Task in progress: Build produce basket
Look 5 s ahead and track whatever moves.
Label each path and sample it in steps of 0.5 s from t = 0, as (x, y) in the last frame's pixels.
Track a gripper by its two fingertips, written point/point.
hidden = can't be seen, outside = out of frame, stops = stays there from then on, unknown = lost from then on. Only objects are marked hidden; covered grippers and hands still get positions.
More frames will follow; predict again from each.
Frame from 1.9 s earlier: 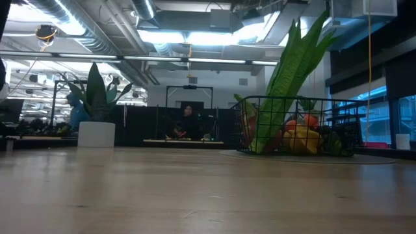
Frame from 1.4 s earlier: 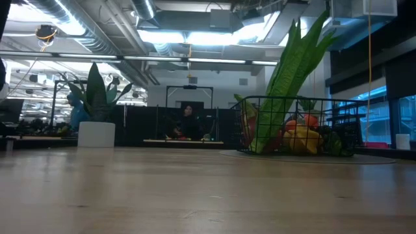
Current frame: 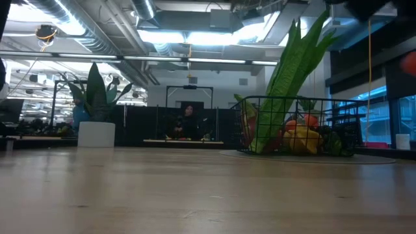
red tomato cluster on vine: (412, 63) (376, 52) (342, 62) (320, 92) (315, 108) (315, 117) stops
robot's left gripper: outside outside (232, 3)/outside (231, 8)/outside (223, 19)/(230, 12) (223, 19)/(230, 12) (222, 19)/(230, 12) (208, 29)/(216, 26) (198, 20)/(198, 20) outside outside
robot's right gripper: outside (385, 48)/(385, 48) (339, 59)/(339, 59) (317, 91)/(317, 91) (317, 109)/(317, 109) (326, 108)/(327, 109) (324, 76)/(326, 77) (339, 31)/(339, 31) outside outside outside

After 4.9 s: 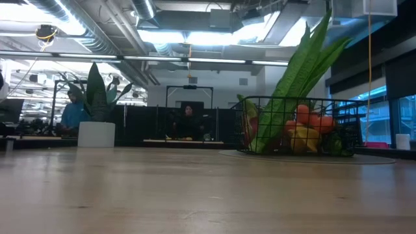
robot's left gripper: outside outside outside outside outside (88, 3)/(88, 3) (93, 21)/(93, 21) (96, 40)/(95, 40) (97, 45)/(95, 44) stops
robot's right gripper: outside outside outside outside (352, 10)/(352, 10) (365, 13)/(365, 13) (395, 10)/(395, 10) (351, 46)/(351, 46) (347, 47)/(347, 48) stops

